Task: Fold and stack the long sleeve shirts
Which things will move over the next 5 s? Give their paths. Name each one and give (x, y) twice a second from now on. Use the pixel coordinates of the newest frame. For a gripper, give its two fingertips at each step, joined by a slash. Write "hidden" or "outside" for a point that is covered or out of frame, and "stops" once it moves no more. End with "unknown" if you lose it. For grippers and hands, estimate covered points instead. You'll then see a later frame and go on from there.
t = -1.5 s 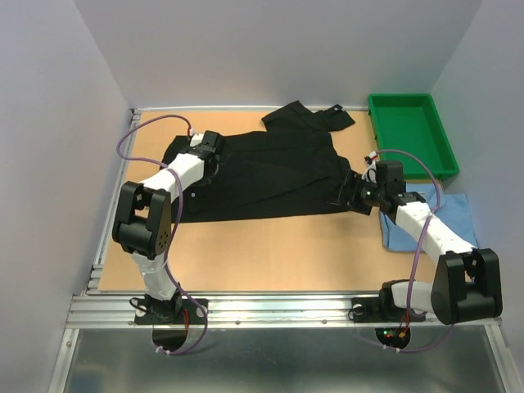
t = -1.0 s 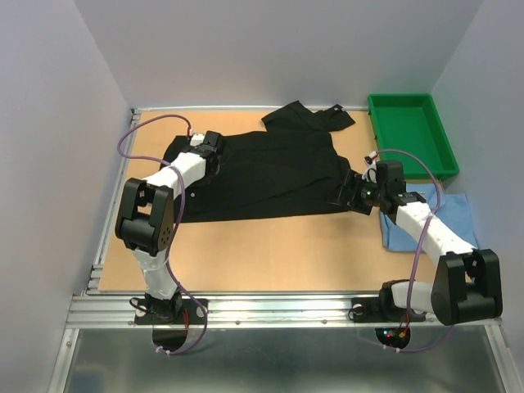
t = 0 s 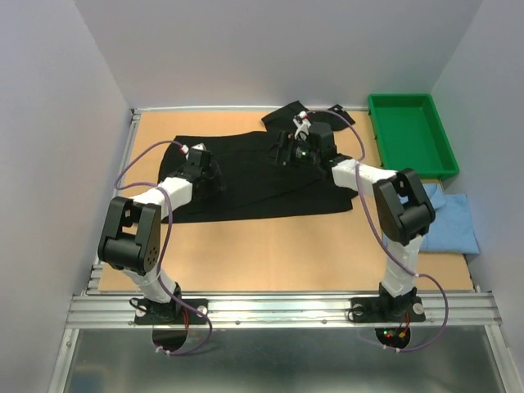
black long sleeve shirt: (264, 170) (264, 172) (264, 173) (264, 178) (264, 192) (264, 195) (264, 195) (265, 198) (269, 210) stops
robot's left gripper: (208, 193)/(223, 188) (207, 197)/(220, 188) (204, 200)/(217, 191) (201, 209)/(213, 199) (198, 225)/(210, 215) (181, 190)/(196, 181) (183, 196)/(198, 188) (188, 209)/(203, 201) (182, 216)/(198, 208) (167, 172)/(177, 166) (173, 171)/(181, 166)
robot's right gripper: (259, 159)/(272, 162) (252, 163)/(263, 169) (274, 167)/(285, 174) (302, 181)/(313, 188) (311, 199)/(326, 204) (317, 171)/(336, 174) (321, 184)/(335, 186) (325, 202)/(341, 204) (332, 211)/(350, 213) (328, 178)/(350, 180) (329, 180)/(351, 181)

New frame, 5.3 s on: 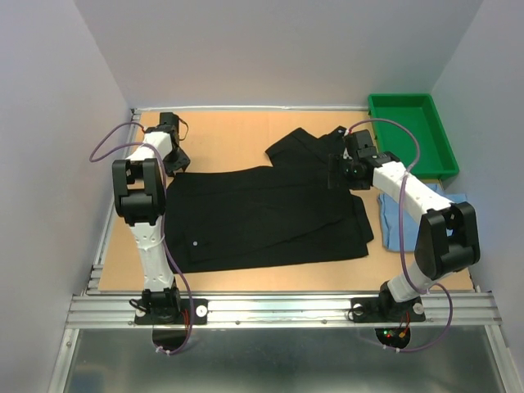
black long sleeve shirt: (269, 210) (269, 210) (269, 210) (269, 210) (269, 210) (269, 210) (269, 210) (269, 213) (270, 221) (270, 225) (270, 225)
robot's left gripper: (174, 177)/(183, 171) (178, 175)/(182, 172) (180, 173)/(180, 173) (180, 174)/(180, 174) (180, 174)/(180, 174) (180, 174)/(180, 174) (175, 180)/(175, 180) (169, 180)/(169, 180) (173, 210)/(173, 210) (163, 218)/(172, 213) (167, 206)/(183, 196)
robot's right gripper: (330, 187)/(352, 188) (330, 188)/(352, 189) (328, 179)/(349, 180) (330, 166)/(339, 167) (330, 165)/(339, 165) (333, 163)/(333, 163) (334, 160)/(334, 160) (339, 164)/(339, 164) (342, 193)/(342, 193) (341, 185)/(353, 187) (330, 164)/(355, 168)

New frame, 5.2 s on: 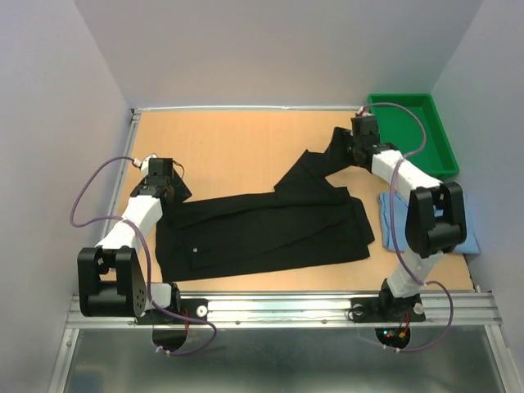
black long sleeve shirt: (270, 225) (270, 225) (270, 225) (270, 222) (269, 221) (268, 226) (265, 232) stops
robot's left gripper: (169, 206)/(185, 196) (170, 204)/(187, 195) (171, 205)/(187, 196) (171, 204)/(187, 196) (170, 203)/(187, 195) (169, 202)/(186, 194) (169, 202)/(185, 194) (172, 195)/(188, 186) (171, 191)/(187, 183) (163, 189)/(180, 180) (160, 189)/(177, 180)
robot's right gripper: (330, 154)/(354, 160) (327, 136)/(345, 142) (332, 142)/(338, 143) (324, 125)/(324, 125) (304, 90)/(304, 90) (308, 148)/(308, 148) (322, 201)/(323, 200) (320, 221)/(321, 221) (282, 204)/(283, 203) (231, 229)/(231, 227) (210, 241)/(210, 238)

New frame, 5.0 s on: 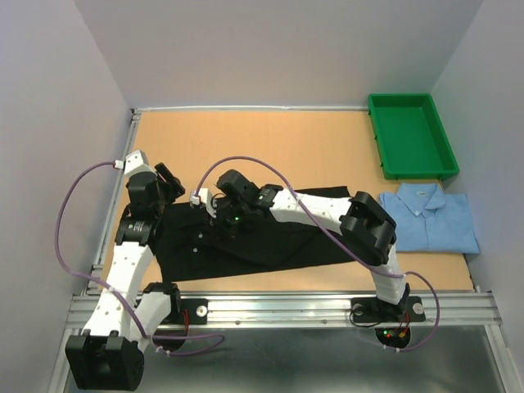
black long sleeve shirt: (264, 233) (264, 233) (264, 233) (264, 233) (264, 233) (265, 227) (267, 220) (269, 215) stops
robot's left gripper: (160, 189)/(177, 180) (157, 193)/(174, 182) (159, 200)/(175, 189) (174, 217)/(188, 206) (183, 220)/(197, 209) (189, 192)/(202, 182) (178, 198)/(193, 188) (184, 226)/(193, 220) (187, 225)/(193, 222) (191, 223)/(191, 223) (184, 203)/(184, 203)
robot's right gripper: (210, 241)/(210, 238) (196, 216)/(197, 210) (214, 232)/(223, 209) (296, 202)/(314, 200) (322, 206)/(335, 209) (325, 186)/(338, 190) (322, 166)/(343, 169) (322, 181)/(341, 184) stops

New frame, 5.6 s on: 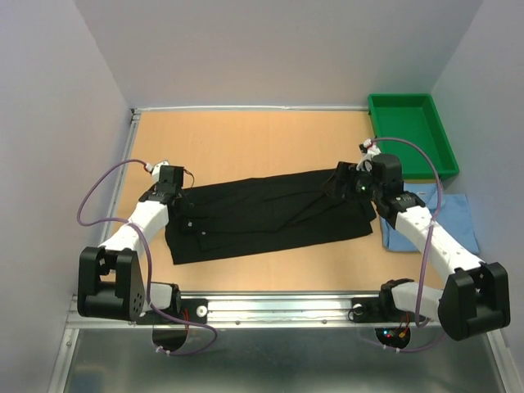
robot's left gripper: (179, 209)/(181, 208) (184, 196)/(201, 188) (208, 220)/(224, 210) (211, 216)/(224, 205) (211, 216)/(224, 205) (204, 222)/(219, 211) (201, 225)/(217, 214) (203, 223)/(218, 212) (203, 223)/(218, 212) (194, 213)/(215, 202) (191, 192)/(216, 188)
robot's right gripper: (320, 187)/(339, 188) (289, 205)/(305, 205) (259, 209)/(271, 211) (276, 208)/(286, 213) (310, 181)/(319, 189) (320, 168)/(329, 177) (295, 152)/(305, 157) (288, 162)/(298, 168) (318, 159)/(328, 168) (322, 154)/(336, 161) (330, 178)/(348, 184)

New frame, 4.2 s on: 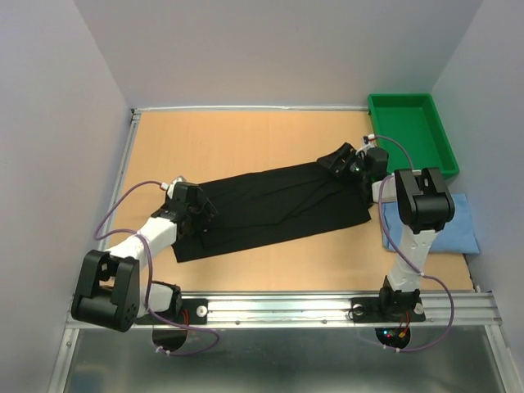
black long sleeve shirt: (270, 209) (270, 209) (270, 209) (269, 206) (254, 197) (257, 200) (260, 203) (263, 200) (269, 192) stops
robot's left gripper: (201, 225)/(216, 214) (189, 193)/(213, 185) (197, 196)/(221, 192) (202, 209)/(225, 204) (215, 225)/(235, 216) (235, 241)/(255, 234) (221, 216)/(241, 212) (227, 222)/(246, 218) (234, 220)/(254, 212) (217, 240)/(239, 232) (219, 268)/(236, 255)
robot's right gripper: (319, 159)/(330, 167) (327, 152)/(345, 159) (335, 194)/(349, 199) (331, 198)/(342, 202) (305, 150)/(317, 152) (284, 145)/(298, 145) (289, 176)/(303, 177) (285, 190)/(291, 190) (292, 173)/(305, 172) (307, 185)/(331, 188) (320, 231)/(339, 237)

